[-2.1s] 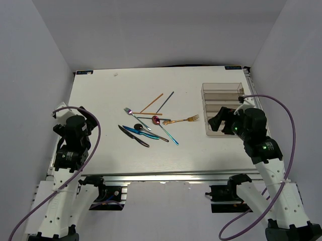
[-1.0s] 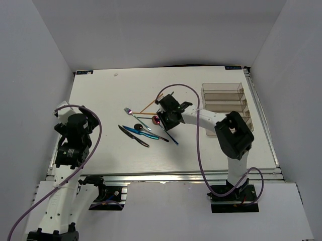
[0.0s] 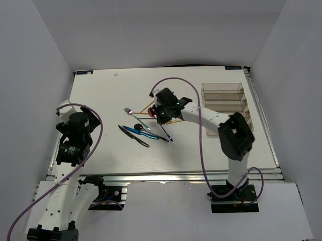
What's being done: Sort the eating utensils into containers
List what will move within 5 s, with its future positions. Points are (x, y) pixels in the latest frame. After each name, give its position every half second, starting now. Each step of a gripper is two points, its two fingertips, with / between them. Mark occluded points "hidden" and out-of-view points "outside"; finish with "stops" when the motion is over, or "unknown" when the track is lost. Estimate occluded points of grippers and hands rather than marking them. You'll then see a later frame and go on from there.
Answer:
iridescent spoon: (160, 125) (210, 113) (233, 114) (231, 123) (228, 132) stops
black spoon: (151, 133) (151, 133) (151, 133) (151, 133) (151, 133) (151, 133) (151, 133) (151, 132) (151, 127) (202, 99) (215, 114)
robot's right gripper: (159, 121)/(159, 121) (222, 105)/(222, 105) (239, 113)/(239, 113) (236, 118)/(237, 122) (226, 99)/(233, 112) (151, 114)/(157, 111) (142, 129)/(144, 126) (144, 130)/(145, 129) (145, 124)/(145, 124) (228, 100)/(228, 100) (241, 114)/(241, 114)

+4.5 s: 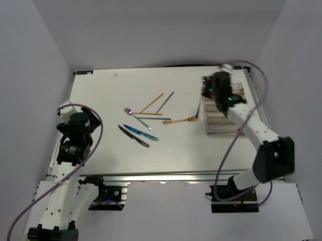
black spoon: (201, 98) (215, 114) (228, 129) stops
gold fork: (181, 120) (181, 120) (181, 120) (181, 120) (181, 121) (183, 123) (184, 121) (215, 105) (226, 110) (225, 115) (225, 115)
robot's right gripper: (203, 89)/(203, 89) (242, 111)/(242, 111) (238, 114)/(240, 121) (222, 96)/(232, 108) (184, 106)/(195, 114) (183, 120)/(189, 127) (186, 124)/(186, 124) (180, 119)/(180, 119) (221, 106)/(221, 106) (231, 110)/(231, 110) (225, 101)/(227, 111)

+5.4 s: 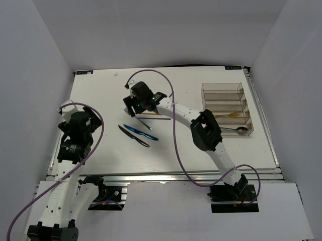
iridescent fork: (137, 118) (137, 118) (137, 119) (133, 121) (215, 101) (227, 107) stops
robot's right gripper: (130, 112)/(139, 107) (133, 116)/(139, 111) (133, 117)/(135, 115) (131, 116)/(131, 116) (227, 94)/(227, 94) (232, 106)/(232, 106) (231, 99)/(234, 109) (226, 89)/(232, 101) (227, 100)/(231, 107) (229, 105)/(231, 110) (228, 108)/(228, 108)

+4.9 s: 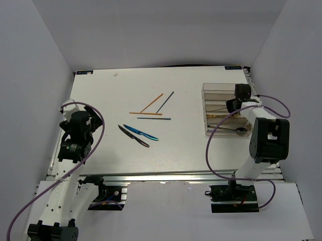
iridescent fork: (226, 108) (226, 110) (225, 119) stops
blue knife: (141, 133) (141, 133) (141, 133) (141, 133) (141, 133) (141, 133) (141, 133) (143, 134) (148, 130) (170, 109) (222, 98)
robot's right gripper: (229, 108)/(229, 108) (231, 109)/(231, 109) (231, 109)/(232, 115) (198, 91)/(206, 98) (141, 128)/(150, 120) (144, 138)/(151, 129) (145, 138)/(148, 133) (150, 138)/(151, 136) (153, 136)/(154, 135) (175, 113)/(176, 112) (225, 99)/(226, 100)

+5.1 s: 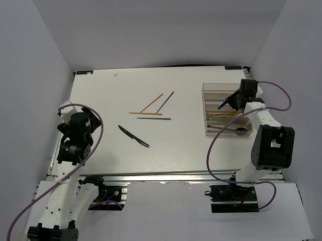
blue knife: (231, 97) (235, 97) (231, 99) (226, 101) (224, 104) (223, 105) (223, 105) (223, 105) (223, 105) (223, 105) hidden
black knife: (134, 137) (134, 137) (134, 137) (134, 137) (134, 137) (134, 137) (134, 137) (134, 137) (136, 137) (142, 128) (188, 98)
robot's left gripper: (77, 128)/(93, 117) (78, 128)/(94, 117) (78, 128)/(94, 117) (78, 128)/(94, 117) (75, 128)/(91, 116) (68, 133)/(83, 119) stops
robot's right gripper: (227, 100)/(228, 101) (230, 97)/(230, 99) (225, 98)/(225, 99) (221, 87)/(222, 97) (169, 81)/(184, 84) (133, 136)/(141, 129) (139, 143)/(144, 136) (142, 144)/(142, 143) (143, 144)/(144, 143) (150, 139)/(151, 138) (191, 103)/(192, 103)

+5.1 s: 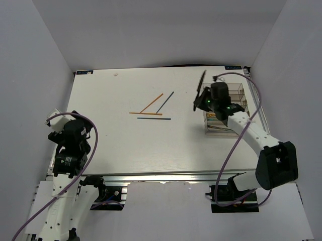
black knife: (199, 91) (229, 92) (227, 100) (225, 104) stops
blue chopstick: (154, 118) (154, 118) (154, 118) (154, 118) (154, 118) (154, 118) (154, 118) (158, 108) (166, 87) (229, 83) (231, 84)
orange chopstick: (146, 113) (146, 113) (146, 113) (146, 113) (146, 113) (146, 113) (146, 113) (147, 111) (148, 107) stops
orange chopstick: (152, 103) (152, 103) (152, 103) (152, 103) (152, 103) (152, 103) (152, 103) (152, 100) (153, 94) stops
robot's left gripper: (67, 133)/(82, 119) (68, 133)/(83, 118) (70, 132)/(85, 118) (70, 131)/(85, 117) (70, 131)/(85, 117) (70, 131)/(85, 117) (71, 131)/(86, 117) (71, 131)/(86, 117) (71, 131)/(86, 117) (76, 129)/(92, 117) (77, 129)/(93, 118)
robot's right gripper: (195, 102)/(196, 103) (218, 97)/(218, 98) (217, 98)/(217, 100) (216, 93)/(217, 100) (171, 62)/(181, 64) (155, 119)/(160, 113) (160, 123)/(163, 118) (160, 124)/(160, 124) (177, 87)/(177, 87) (226, 87)/(226, 87) (220, 89)/(220, 90)

